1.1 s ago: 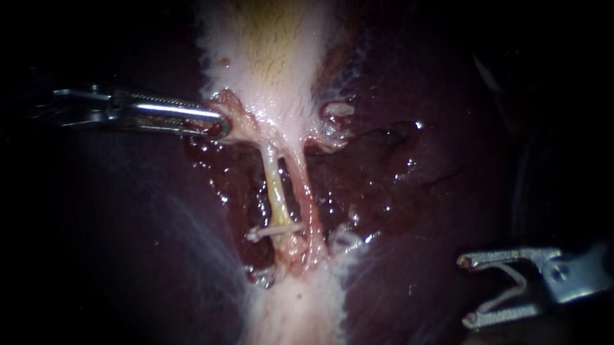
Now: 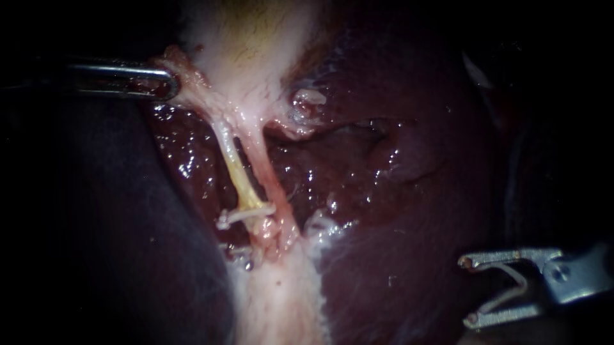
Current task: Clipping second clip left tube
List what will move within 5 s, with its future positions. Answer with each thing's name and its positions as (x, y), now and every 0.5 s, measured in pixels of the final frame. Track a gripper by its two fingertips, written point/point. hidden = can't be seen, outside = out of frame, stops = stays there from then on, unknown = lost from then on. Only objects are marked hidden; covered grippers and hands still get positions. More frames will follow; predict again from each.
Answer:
white surgical clip: (499, 287) (485, 282) (432, 255) (360, 230) (320, 211) (291, 200) (277, 203) (263, 206) (253, 209) (248, 229) (245, 241)
gallbladder with tubes: (248, 96) (248, 96) (249, 97) (250, 98) (250, 98) (250, 98) (250, 99) (250, 99) (250, 100) (250, 105) (249, 109)
left gripper: (178, 83)/(175, 93) (178, 84)/(175, 94) (179, 86)/(177, 96) (180, 87)/(178, 97) (181, 88)/(178, 97) (181, 89)/(179, 98) (182, 90)/(179, 99) (182, 91)/(179, 99) (182, 91)/(179, 100) stops
right gripper: (460, 262)/(466, 322) (447, 254)/(451, 316) (391, 232)/(396, 290) (323, 208)/(323, 265) (289, 189)/(287, 241) (264, 179)/(260, 228) (251, 184)/(247, 232) (239, 190)/(234, 235) (229, 193)/(223, 238) (218, 214)/(215, 262) (212, 228)/(212, 276)

